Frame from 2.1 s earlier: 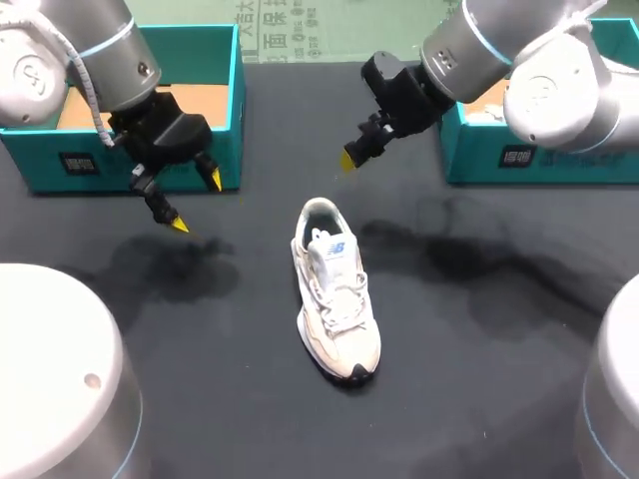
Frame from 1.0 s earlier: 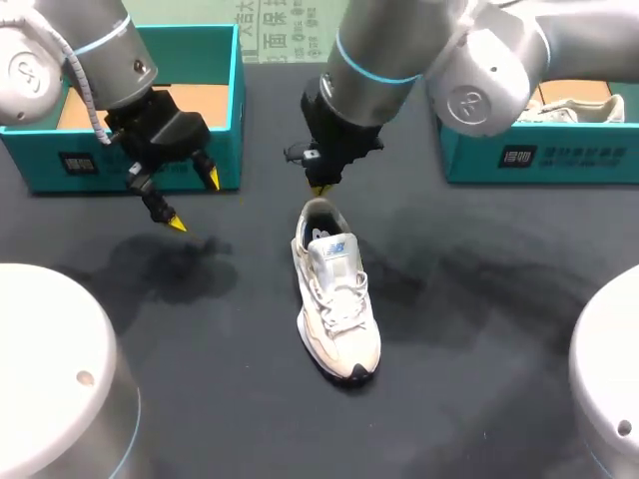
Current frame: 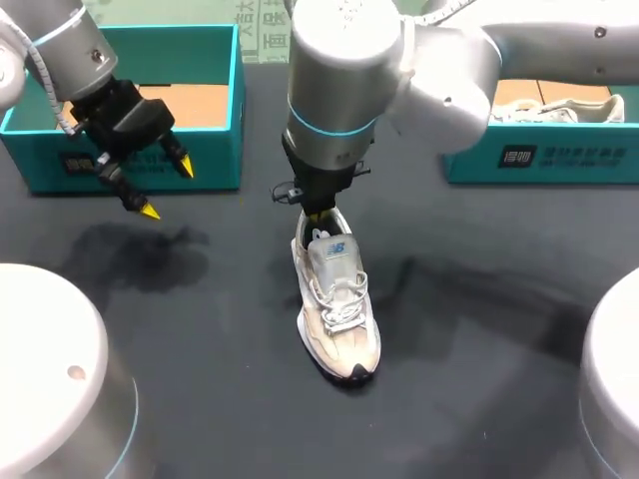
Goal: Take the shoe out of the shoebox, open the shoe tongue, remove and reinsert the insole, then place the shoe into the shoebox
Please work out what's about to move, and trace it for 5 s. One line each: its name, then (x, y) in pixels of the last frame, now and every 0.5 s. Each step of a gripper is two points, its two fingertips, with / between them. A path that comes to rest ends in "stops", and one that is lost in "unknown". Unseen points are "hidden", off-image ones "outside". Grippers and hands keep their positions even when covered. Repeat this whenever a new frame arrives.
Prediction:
robot's right gripper: (313, 213)/(315, 212) (319, 221)/(321, 221) (307, 234)/(308, 233) (309, 244)/(311, 243) (323, 240)/(325, 239) (318, 239)/(319, 239) (314, 251)/(316, 250) (323, 248)/(325, 248) (321, 251)/(323, 251) (325, 261)/(327, 261) (330, 245)/(335, 244)

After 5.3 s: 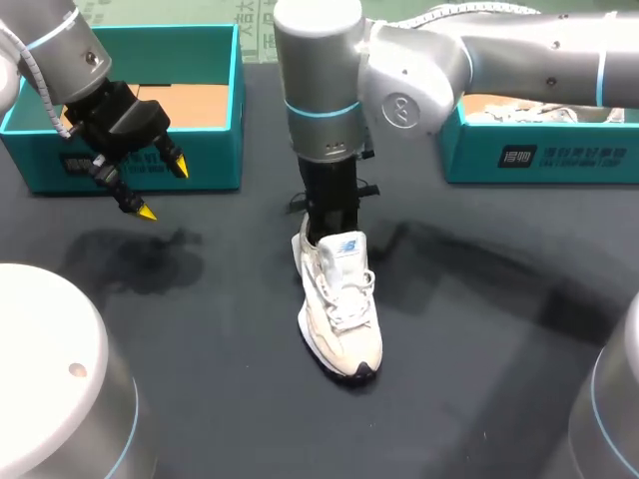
robot's right gripper: (327, 247)/(344, 243) (306, 257)/(346, 248) (303, 259)/(355, 251) (305, 266)/(357, 259) (300, 267)/(353, 257) (304, 275)/(359, 266) (308, 287)/(365, 277) (328, 271)/(346, 266) (326, 265)/(344, 260) (322, 261)/(339, 255) (325, 261)/(341, 254)

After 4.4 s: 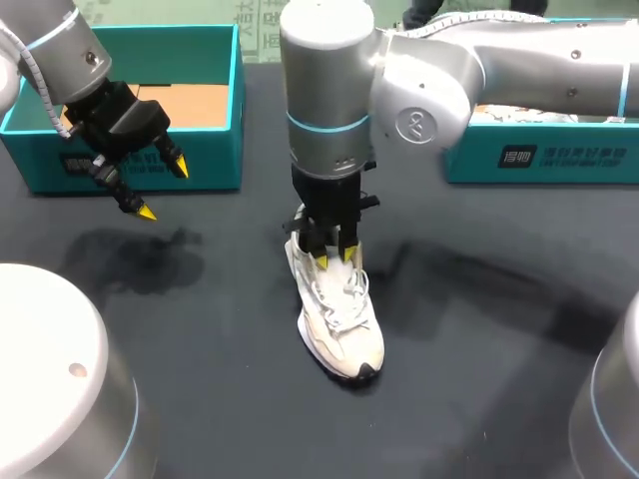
white sneaker: (334, 294) (334, 294) (334, 294) (334, 294) (334, 294) (334, 294) (334, 294) (335, 291) (335, 286) (360, 250) (362, 215)
robot's right gripper: (324, 263)/(341, 258) (323, 265)/(339, 259) (327, 224)/(345, 207) (322, 234)/(334, 191) (324, 221)/(315, 173) (317, 225)/(307, 183) (319, 240)/(310, 200) (320, 236)/(313, 208) (316, 225)/(314, 216) (346, 182)/(344, 172) (370, 127)/(369, 116)

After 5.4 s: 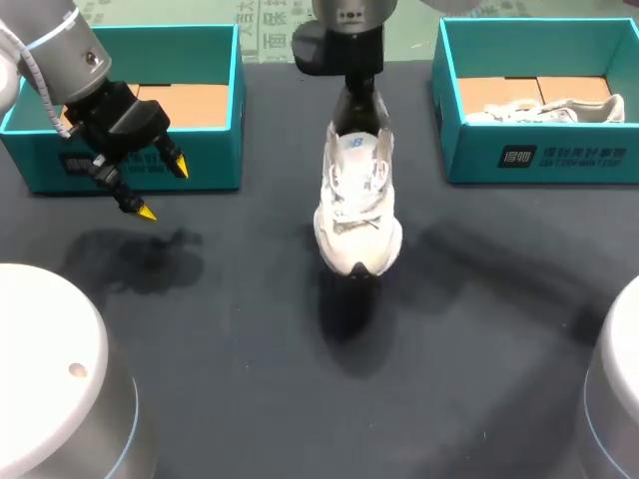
white sneaker: (357, 188) (420, 112) (495, 48) (511, 32) (547, 19) (574, 12) (569, 12) (556, 12) (548, 9) (550, 4) (552, 12)
robot's right gripper: (367, 114)/(367, 103) (425, 40)/(425, 29) outside outside outside outside outside outside outside outside outside

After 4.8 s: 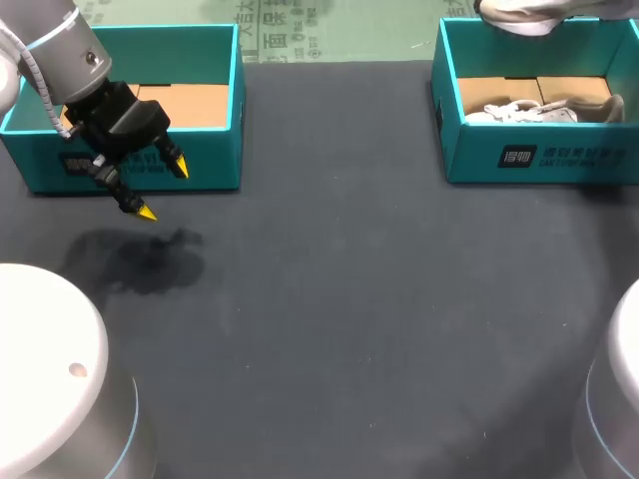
white sneaker: (551, 6) (552, 21) (552, 30) (545, 52) (537, 66) (538, 70) (538, 74) (538, 78) stops
robot's right gripper: outside (637, 13)/outside (636, 21)/outside (621, 45)/(633, 43) (608, 60)/(619, 58) (609, 68)/(620, 67) (607, 78)/(618, 77) (608, 85)/(618, 85) (596, 88)/(619, 86) (593, 67)/(628, 64) (587, 49)/(637, 47)

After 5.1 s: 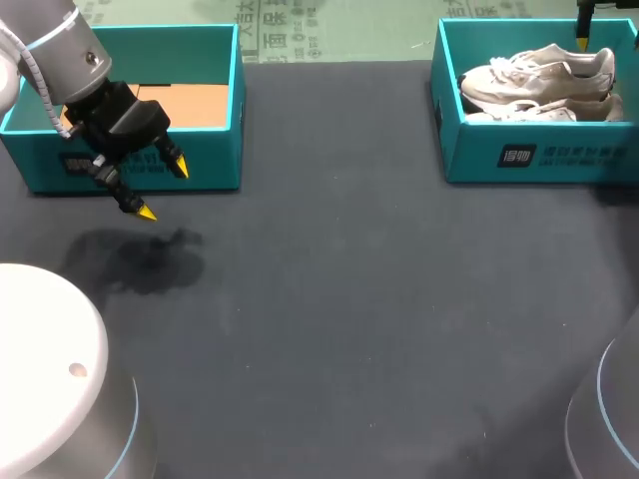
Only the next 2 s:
robot's left gripper: (181, 177)/(154, 215) (182, 172)/(155, 211) (138, 154)/(131, 196) (104, 141)/(125, 179) (53, 144)/(100, 172)
robot's right gripper: (587, 46)/(637, 44) (579, 46)/(633, 43) (571, 64)/(626, 62) (572, 66)/(628, 64) (561, 66)/(619, 65)

